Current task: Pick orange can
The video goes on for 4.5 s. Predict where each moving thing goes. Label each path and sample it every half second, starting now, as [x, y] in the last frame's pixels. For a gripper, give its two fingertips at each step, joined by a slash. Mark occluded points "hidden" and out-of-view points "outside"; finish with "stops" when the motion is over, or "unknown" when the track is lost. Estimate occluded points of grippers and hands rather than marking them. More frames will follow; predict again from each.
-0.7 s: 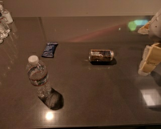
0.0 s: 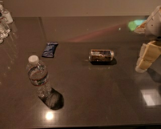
orange can: [101, 56] [101, 56] [101, 56] [101, 56] [101, 56] [101, 57] [101, 58] [101, 57] [102, 53] [103, 48]
robot gripper: [138, 71]/[135, 31] [131, 68]/[128, 33] [124, 65]/[120, 35] [117, 66]/[112, 38] [110, 68]/[105, 41] [107, 67]/[103, 45] [103, 66]/[100, 50] [101, 64]/[98, 51] [102, 60]/[99, 47] [103, 55]/[100, 42]

